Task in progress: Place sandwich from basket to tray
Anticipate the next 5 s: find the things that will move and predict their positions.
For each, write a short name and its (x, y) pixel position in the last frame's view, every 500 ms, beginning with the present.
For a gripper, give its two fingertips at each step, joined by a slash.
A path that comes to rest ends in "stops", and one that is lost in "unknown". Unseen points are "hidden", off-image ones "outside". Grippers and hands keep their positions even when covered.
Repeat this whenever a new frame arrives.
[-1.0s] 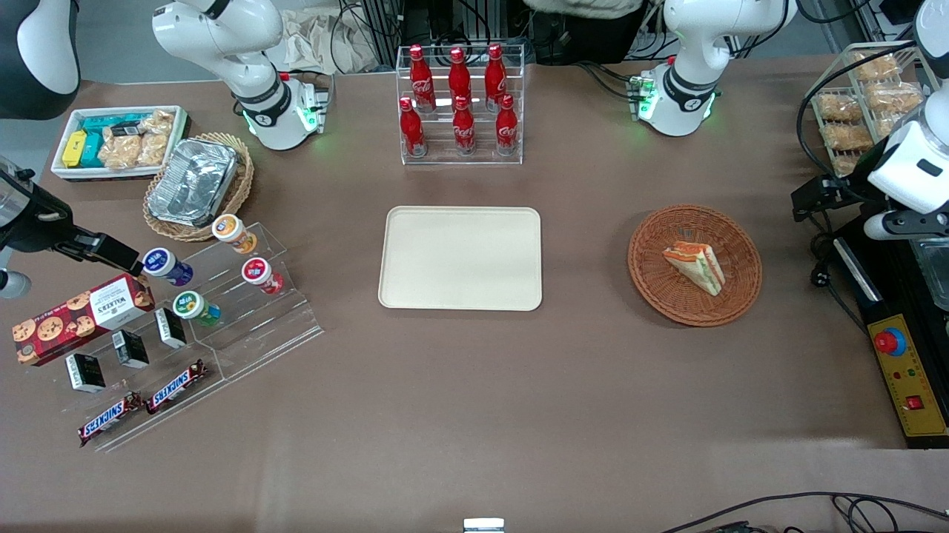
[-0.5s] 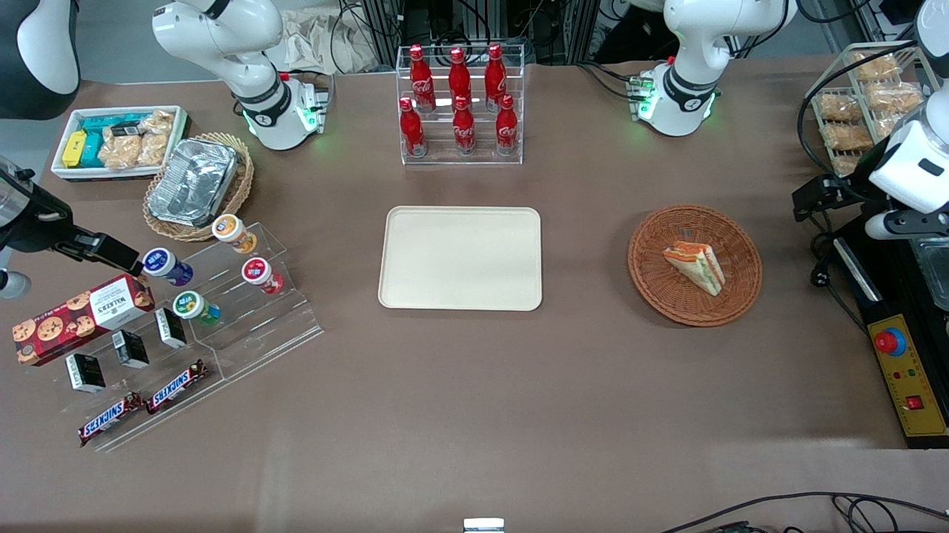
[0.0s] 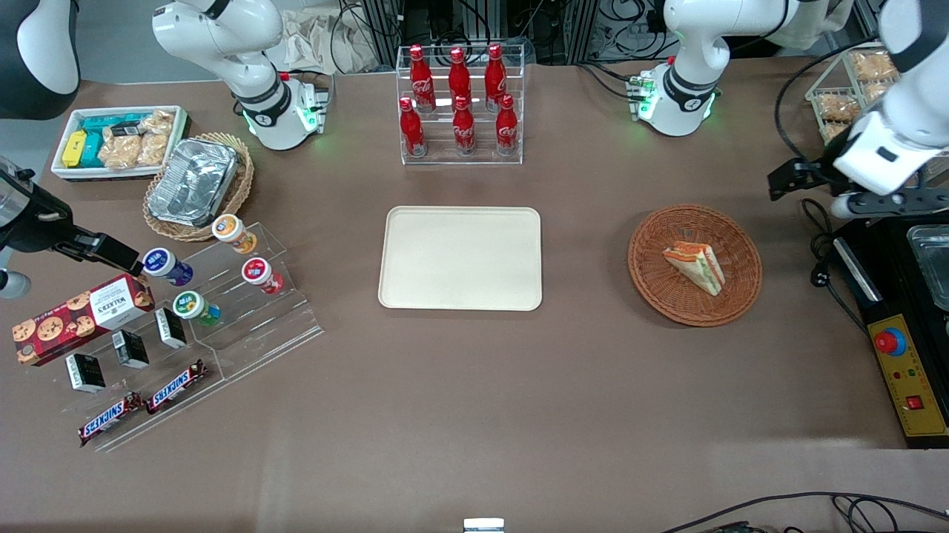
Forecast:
wrapped triangular sandwich: (697, 266) (697, 266) (697, 266) (697, 266) (697, 266) (697, 266) (705, 261) (739, 238) (773, 205) (723, 202) (644, 210)
gripper: (772, 197)/(826, 193) (728, 210)/(768, 194) (706, 245)/(735, 218) (690, 264)/(715, 236) (686, 265)/(710, 239) (685, 271)/(709, 247) (698, 262)/(706, 253) (746, 239)/(755, 231) (781, 195)/(789, 191) (735, 183)/(744, 181) (635, 183)/(643, 183)

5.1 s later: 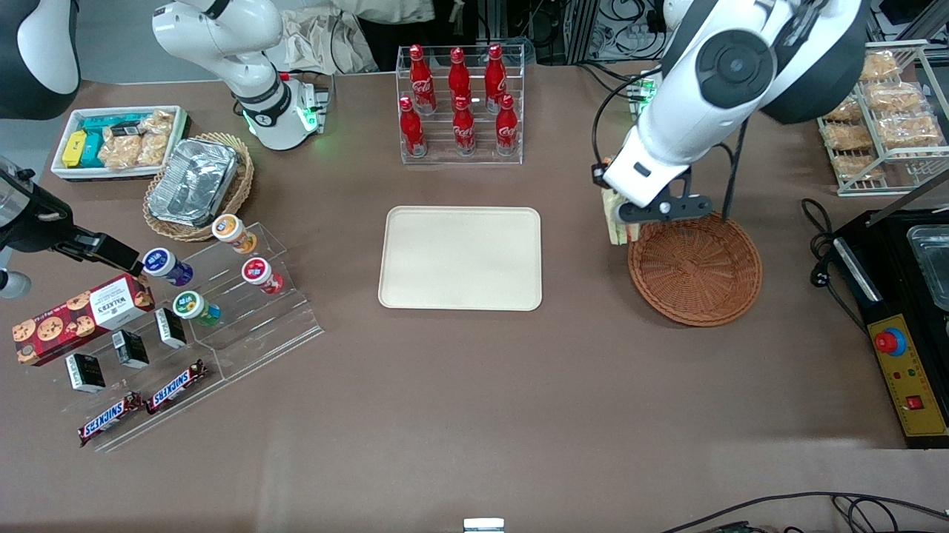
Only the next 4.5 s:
wrapped triangular sandwich: (618, 213) (589, 232) (559, 244) (529, 256) (524, 264) stops
gripper: (616, 190)/(625, 189) (583, 209)/(591, 208) (531, 220)/(538, 221) (525, 235)/(531, 236) (519, 244)/(524, 245) (510, 248)/(527, 251) (540, 248)/(584, 246) (619, 235)/(668, 220) (699, 245)/(754, 233) (754, 216)/(815, 212)

